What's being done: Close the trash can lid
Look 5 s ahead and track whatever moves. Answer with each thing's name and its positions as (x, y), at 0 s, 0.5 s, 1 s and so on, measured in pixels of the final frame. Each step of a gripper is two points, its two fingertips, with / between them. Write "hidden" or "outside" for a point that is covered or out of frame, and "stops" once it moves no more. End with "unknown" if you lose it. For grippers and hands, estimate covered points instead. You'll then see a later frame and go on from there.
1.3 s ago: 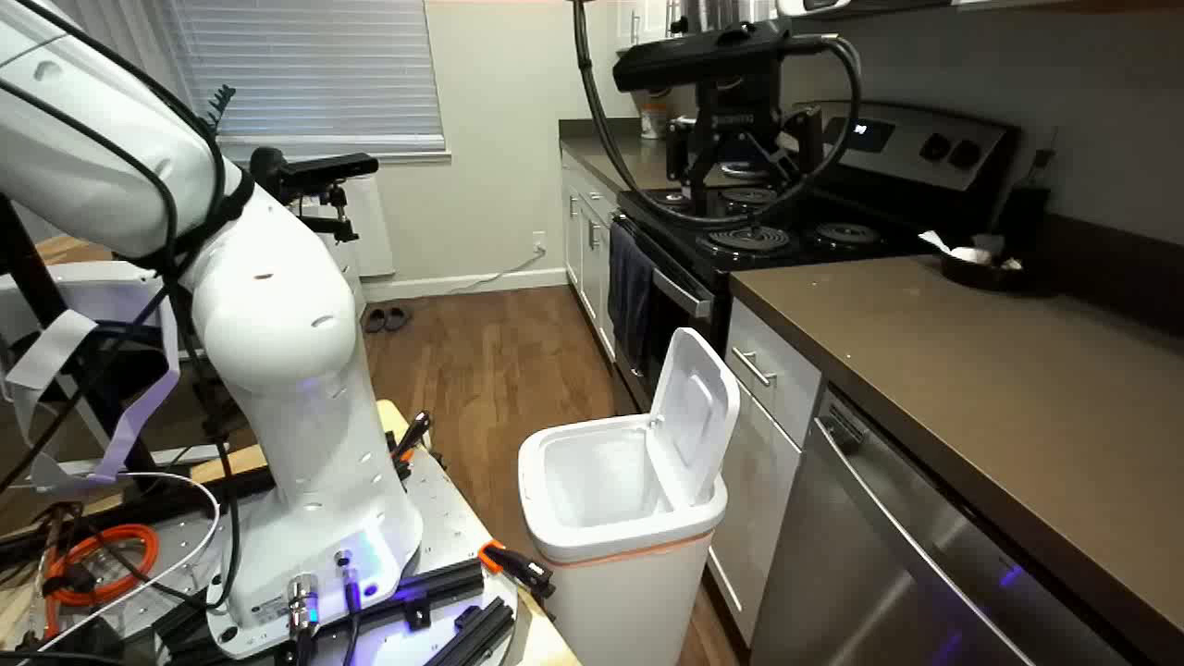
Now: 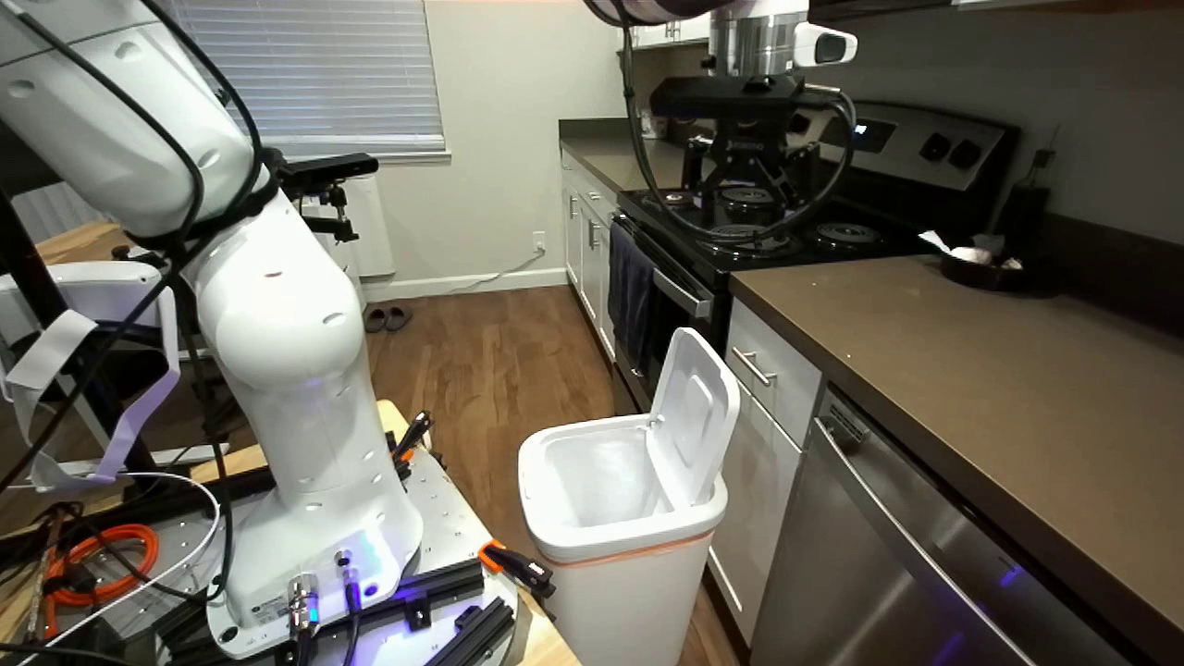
white trash can lid: (694, 414) (694, 414) (694, 414) (694, 414) (694, 414) (694, 414) (694, 414) (694, 414) (685, 415) (668, 419) (647, 426)
gripper: (778, 240)/(711, 228) (786, 253)/(730, 237) (785, 282)/(739, 262) (778, 287)/(734, 267) (735, 306)/(694, 283) (734, 324)/(698, 300) (736, 352)/(708, 330) (724, 353)/(712, 343) (701, 358)/(700, 357) (663, 366)/(662, 365) (639, 399)/(638, 398)

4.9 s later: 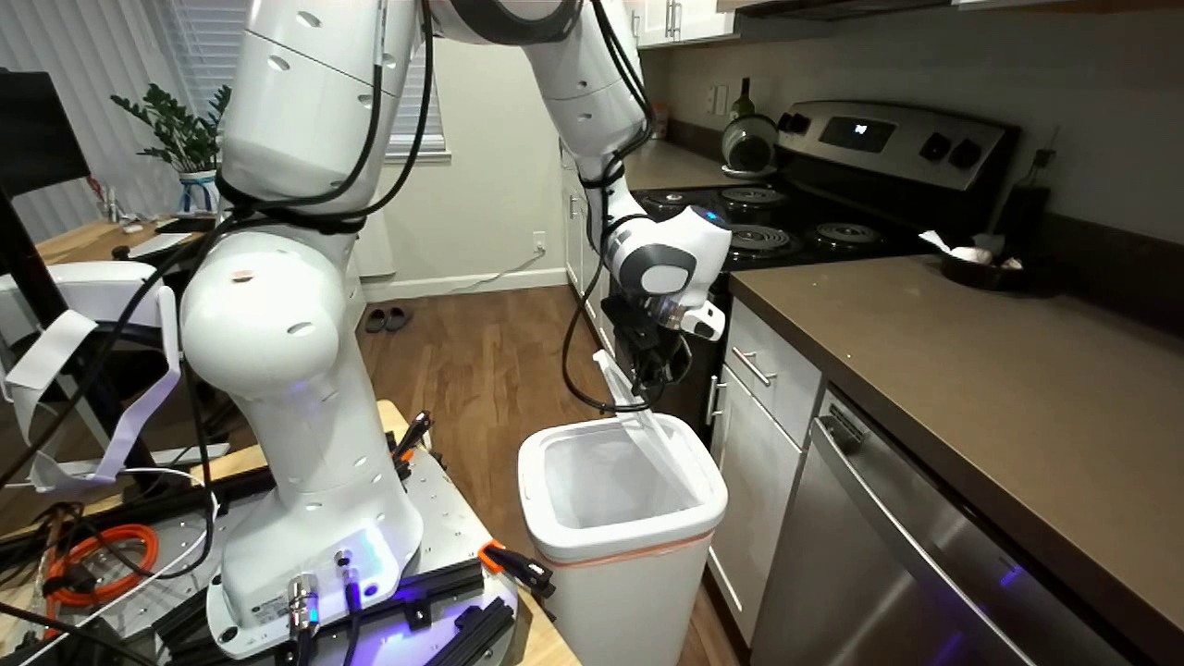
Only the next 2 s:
white trash can lid: (648, 426) (644, 426) (641, 427) (631, 444) (620, 462)
gripper: (636, 394)/(635, 392) (658, 405)/(657, 404) (640, 414)/(640, 413) (609, 423)/(609, 422) (616, 446)/(615, 445)

